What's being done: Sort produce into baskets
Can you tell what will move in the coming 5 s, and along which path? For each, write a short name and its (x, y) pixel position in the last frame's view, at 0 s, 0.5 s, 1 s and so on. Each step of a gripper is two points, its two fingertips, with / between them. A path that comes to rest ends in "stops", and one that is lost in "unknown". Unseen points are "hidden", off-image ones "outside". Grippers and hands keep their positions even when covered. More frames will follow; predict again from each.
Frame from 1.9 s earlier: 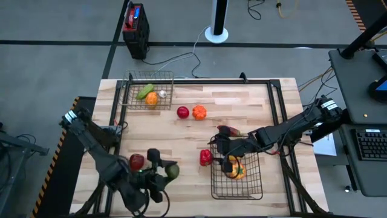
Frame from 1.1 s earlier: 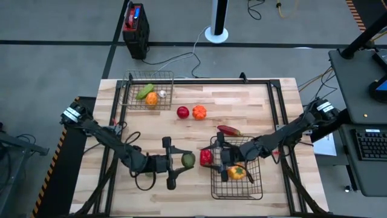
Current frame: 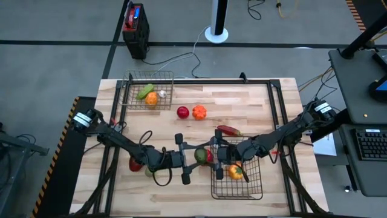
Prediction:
dark green avocado: (201, 155) (202, 152) (214, 148) (224, 155) (225, 164) stops
robot's left gripper: (204, 149)/(207, 161) (203, 145)/(206, 158) (198, 148)/(201, 163) (188, 145)/(191, 159) (185, 144)/(187, 157) (185, 144)/(187, 157) (188, 148)/(190, 162) (200, 156)/(201, 169) (205, 154)/(206, 166) (206, 153)/(207, 164) (206, 155)/(206, 163)
robot's right gripper: (196, 160)/(196, 146) (197, 157)/(197, 147) (209, 149)/(211, 140) (228, 164)/(229, 156) (229, 165)/(230, 157) (228, 166)/(229, 156) (227, 165)/(229, 155) (224, 167)/(226, 156) stops

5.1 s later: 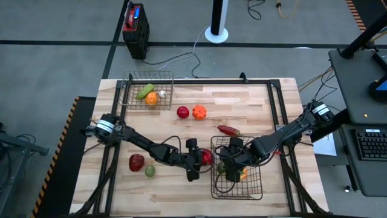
red bell pepper: (206, 157) (203, 157) (184, 132) (165, 104) (159, 91) (161, 84) hidden hidden hidden hidden hidden
robot's left gripper: (206, 155)/(206, 163) (203, 154)/(203, 163) (184, 131)/(186, 139) (159, 98)/(164, 105) (156, 85)/(162, 90) (157, 82)/(162, 86) (155, 80)/(160, 84) (156, 81)/(161, 85) stops

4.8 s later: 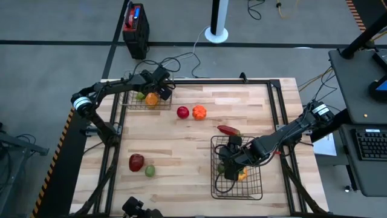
robot's left gripper: (156, 82)/(162, 87) (154, 81)/(160, 86) (154, 81)/(160, 86) (151, 79)/(158, 85) (161, 93)/(167, 101) (167, 120)/(170, 131) (167, 141)/(168, 153) (160, 147)/(162, 158) (161, 145)/(163, 156) stops
robot's right gripper: (222, 164)/(223, 154) (222, 164)/(223, 154) (222, 164)/(223, 154) (222, 164)/(223, 154) (221, 164)/(222, 153) (220, 164)/(222, 154) (221, 164)/(222, 154) (232, 169)/(234, 159) (231, 138)/(236, 128) (231, 118)/(235, 110) (229, 124)/(233, 116)

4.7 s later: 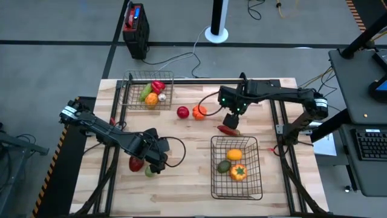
robot's right gripper: (230, 120)/(233, 112) (230, 126)/(233, 118) (230, 125)/(237, 120) (225, 124)/(232, 120) (224, 125)/(231, 121) (224, 129)/(231, 124) (225, 130)/(232, 125) (224, 130)/(231, 124) (223, 130)/(229, 124) (222, 129)/(229, 123) (219, 124)/(226, 120)

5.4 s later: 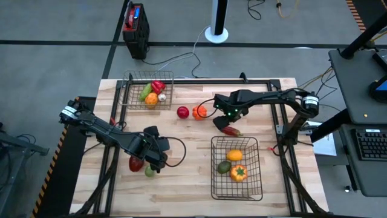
robot's left gripper: (162, 140)/(164, 151) (161, 136)/(163, 147) (161, 132)/(162, 143) stops
robot's right gripper: (224, 124)/(229, 121) (226, 125)/(226, 125) (226, 128)/(226, 128) (222, 121)/(222, 121) (231, 123)/(232, 122) (228, 128)/(229, 120) (227, 127)/(228, 119) (227, 127)/(228, 119) (226, 129)/(228, 121) (222, 115)/(225, 108) (228, 117)/(233, 113)

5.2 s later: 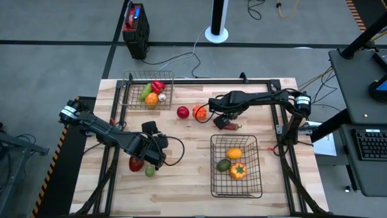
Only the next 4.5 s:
robot's left gripper: (160, 132)/(163, 143) (161, 132)/(163, 143) (161, 132)/(163, 142) (161, 132)/(163, 142) (161, 130)/(164, 140) (161, 129)/(165, 140) (165, 125)/(165, 135) stops
robot's right gripper: (227, 119)/(233, 114) (224, 122)/(232, 115) (223, 120)/(233, 115) (221, 121)/(232, 118) (220, 124)/(230, 121) (217, 123)/(227, 119) (215, 122)/(225, 119) (220, 124)/(230, 123) (221, 121)/(232, 119) (223, 121)/(233, 117)

